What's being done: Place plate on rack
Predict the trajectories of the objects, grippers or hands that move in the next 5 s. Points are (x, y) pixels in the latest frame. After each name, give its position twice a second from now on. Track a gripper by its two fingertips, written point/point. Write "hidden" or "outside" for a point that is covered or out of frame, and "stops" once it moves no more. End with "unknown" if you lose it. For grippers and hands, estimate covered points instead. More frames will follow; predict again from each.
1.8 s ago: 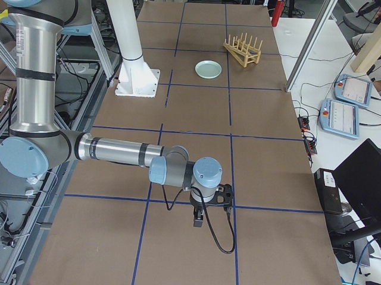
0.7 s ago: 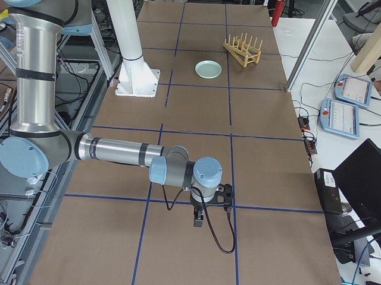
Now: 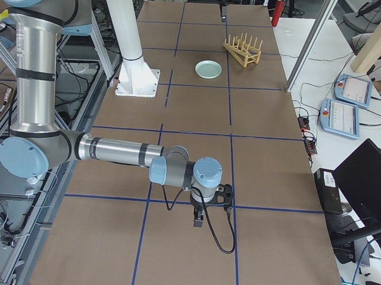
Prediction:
pale green plate: (208, 69) (208, 69) (208, 69) (208, 69) (208, 69) (208, 69) (209, 69) (211, 64) (215, 44) hidden hidden
robot's left gripper: (221, 20)/(222, 25) (218, 38)/(219, 45) (213, 57)/(213, 65) (209, 71)/(209, 80) (209, 74)/(210, 82) (209, 75)/(210, 82) (209, 78)/(209, 81) (210, 75)/(210, 75) (214, 53)/(214, 54) (231, 15)/(232, 15) outside

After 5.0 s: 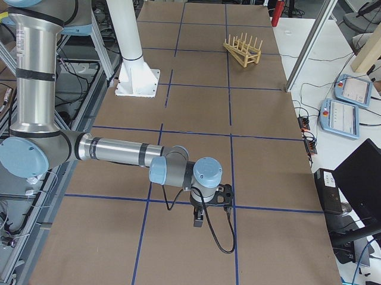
pale green plate: hidden (234, 1) (240, 7) (246, 14) (249, 19) (252, 23) (254, 28) (254, 33) (253, 37) (253, 40) (252, 42)
robot's left gripper: outside outside outside (246, 3)/(246, 3) (253, 12)/(253, 12) (254, 17)/(254, 17) (254, 21)/(254, 20) (254, 26)/(254, 26) (253, 30)/(253, 30) (252, 32)/(254, 28) (250, 32)/(254, 25)

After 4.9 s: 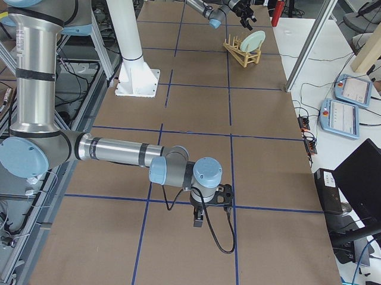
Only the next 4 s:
robot's left gripper: (250, 33)/(254, 25) (249, 28)/(251, 24) (243, 11)/(242, 12) outside/(231, 2) outside outside/(218, 2) outside/(214, 4) outside/(214, 2) outside

